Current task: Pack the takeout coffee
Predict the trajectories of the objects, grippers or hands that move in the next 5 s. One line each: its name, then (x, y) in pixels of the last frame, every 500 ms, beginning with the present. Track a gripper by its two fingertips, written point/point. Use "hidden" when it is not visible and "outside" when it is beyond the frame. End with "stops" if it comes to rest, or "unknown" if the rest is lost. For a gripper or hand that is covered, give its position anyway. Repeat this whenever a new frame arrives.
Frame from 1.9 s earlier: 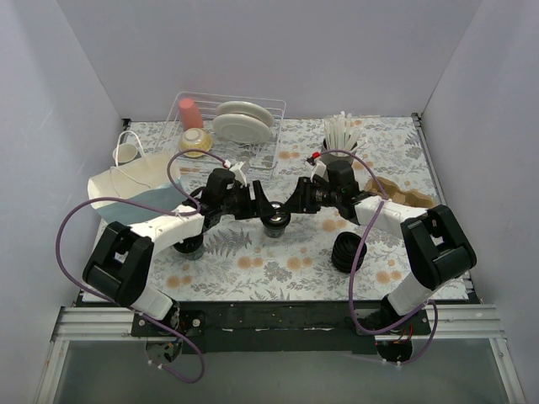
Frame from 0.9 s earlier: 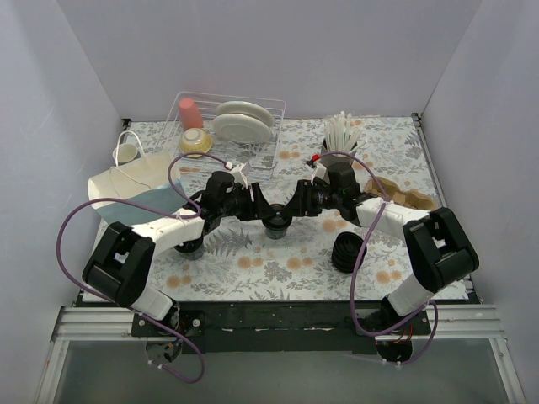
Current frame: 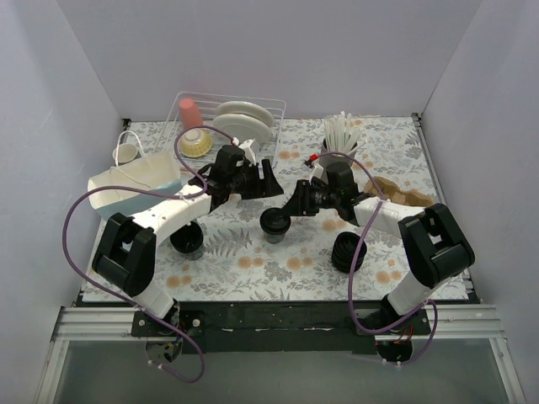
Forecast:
light blue paper bag: (136, 186) (138, 192) (140, 197) stops
robot's left gripper: (265, 193)/(282, 191) (250, 206)/(266, 203) (250, 227)/(266, 223) (245, 224)/(264, 220) (245, 225)/(263, 221) (245, 225)/(264, 221) (246, 225)/(264, 221) (249, 226)/(266, 222) (249, 225)/(267, 221) (248, 222)/(264, 218) (249, 222)/(264, 217)
robot's right gripper: (279, 213)/(285, 213) (281, 213)/(286, 213) (280, 216)/(285, 215) (276, 217)/(286, 215) (282, 212)/(296, 216) (276, 219)/(289, 228) (275, 222)/(288, 232) (278, 222)/(285, 229) (270, 214)/(277, 215) stops

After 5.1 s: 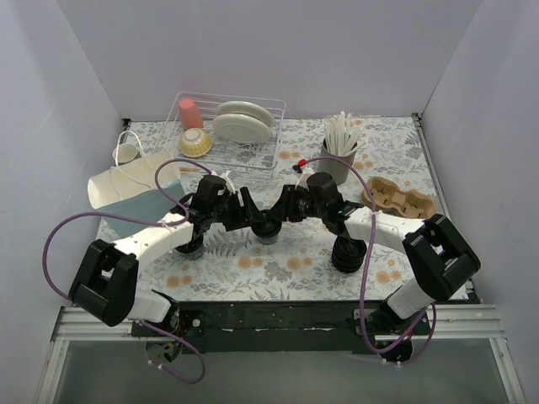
robot's left gripper: (250, 224)/(264, 218) (254, 223)/(265, 219) (256, 223)/(266, 218) (256, 223)/(266, 218) (256, 222)/(266, 217) (257, 222)/(266, 217) (258, 222)/(266, 217) (258, 221)/(267, 216) (258, 220)/(267, 215) (260, 219)/(269, 214) (262, 217)/(271, 213)
robot's right gripper: (268, 214)/(274, 214) (268, 214)/(277, 213) (277, 207)/(289, 208) (289, 222)/(296, 225) (285, 221)/(291, 224) (279, 226)/(284, 228) (282, 223)/(287, 226) (283, 222)/(285, 224) (284, 223)/(285, 223) (286, 221)/(287, 222) (291, 207)/(299, 208)

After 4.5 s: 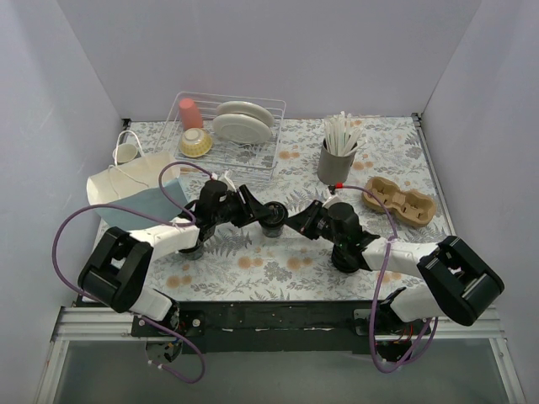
robot's right gripper: (286, 221)/(287, 222) (292, 205)/(300, 206) (288, 209)/(294, 209) (288, 210)/(291, 210) (288, 213)/(290, 213) (288, 210)/(291, 210) (286, 203)/(290, 202) (288, 204)/(292, 203) (291, 208)/(295, 208) (291, 210)/(295, 209) (291, 213)/(292, 214)

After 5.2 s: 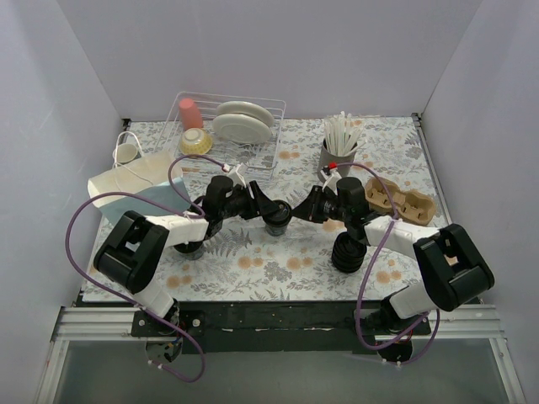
dark coffee cup with black lid: (277, 218) (280, 218) (282, 221) (282, 222) (283, 222) (283, 223) (284, 225) (284, 226) (289, 221) (312, 215) (353, 219)
light blue paper bag: (137, 189) (138, 188) (138, 188) (139, 190) (140, 193) (141, 195) (141, 196) (141, 196) (141, 196) (142, 198) (144, 205)
robot's left gripper: (268, 213)/(277, 211) (269, 212)/(279, 209) (265, 217)/(283, 212) (267, 189)/(291, 185) (238, 185)/(264, 189) (224, 193)/(251, 198) (224, 196)/(251, 200) (223, 197)/(251, 201) (224, 198)/(251, 201) (221, 198)/(249, 201) (196, 191)/(229, 187)
robot's right gripper: (291, 214)/(293, 214) (293, 210)/(299, 211) (297, 207)/(304, 206) (295, 203)/(303, 200) (280, 202)/(289, 196) (280, 206)/(285, 202) (280, 209)/(286, 204) (281, 212)/(289, 205) (288, 209)/(288, 209) (324, 199)/(324, 199) (367, 210)/(367, 210)

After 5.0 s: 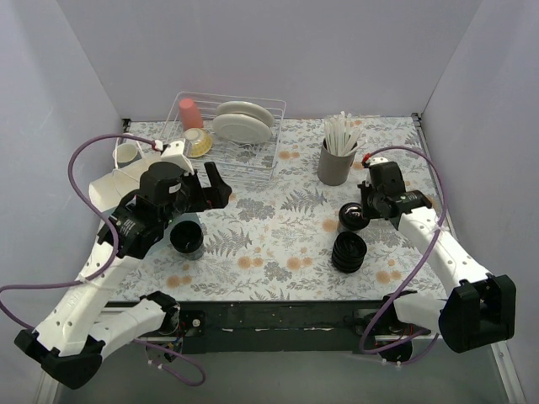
light blue paper bag: (144, 205) (145, 207) (147, 209) (157, 205) (188, 195) (233, 196) (260, 203) (268, 207) stops
robot's left gripper: (198, 191)/(230, 187) (169, 186)/(204, 176) (167, 168)/(193, 162) (180, 168)/(182, 167) (209, 162)/(212, 162) (249, 170)/(251, 170) (277, 174)/(283, 174) (273, 147)/(299, 151) (206, 170)/(235, 169) (210, 175)/(230, 173) (229, 191)/(236, 190)
robot's right gripper: (367, 211)/(367, 211) (366, 208)/(371, 208) (362, 199)/(373, 199) (362, 195)/(373, 195) (360, 190)/(372, 190) (361, 189)/(372, 189) (364, 190)/(376, 189) (369, 188)/(381, 189) (375, 187)/(391, 189) (380, 182)/(398, 185) (393, 190)/(412, 196)

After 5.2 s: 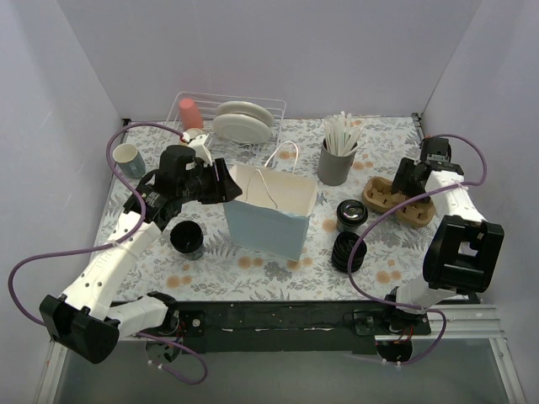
brown cardboard cup carrier: (399, 201) (399, 201) (400, 200) (402, 198) (402, 197) (401, 192) (382, 151) (294, 151) (280, 158) (280, 158) (283, 173)
robot's left gripper: (228, 191)/(241, 190) (217, 189)/(243, 187) (212, 189)/(239, 187) (210, 192)/(237, 190) (208, 193)/(236, 191) (208, 193)/(236, 191) (207, 186)/(233, 183) (221, 193)/(241, 189) (196, 188)/(220, 178) (198, 183)/(219, 169) (207, 193)/(225, 182)
robot's right gripper: (394, 192)/(412, 199) (393, 196)/(407, 201) (397, 198)/(406, 201) (399, 194)/(408, 197) (398, 195)/(408, 199) (401, 189)/(410, 193) (376, 141)/(386, 143) (288, 154)/(295, 155) (281, 155)/(288, 159) (280, 155)/(287, 161) (281, 170)/(289, 177)

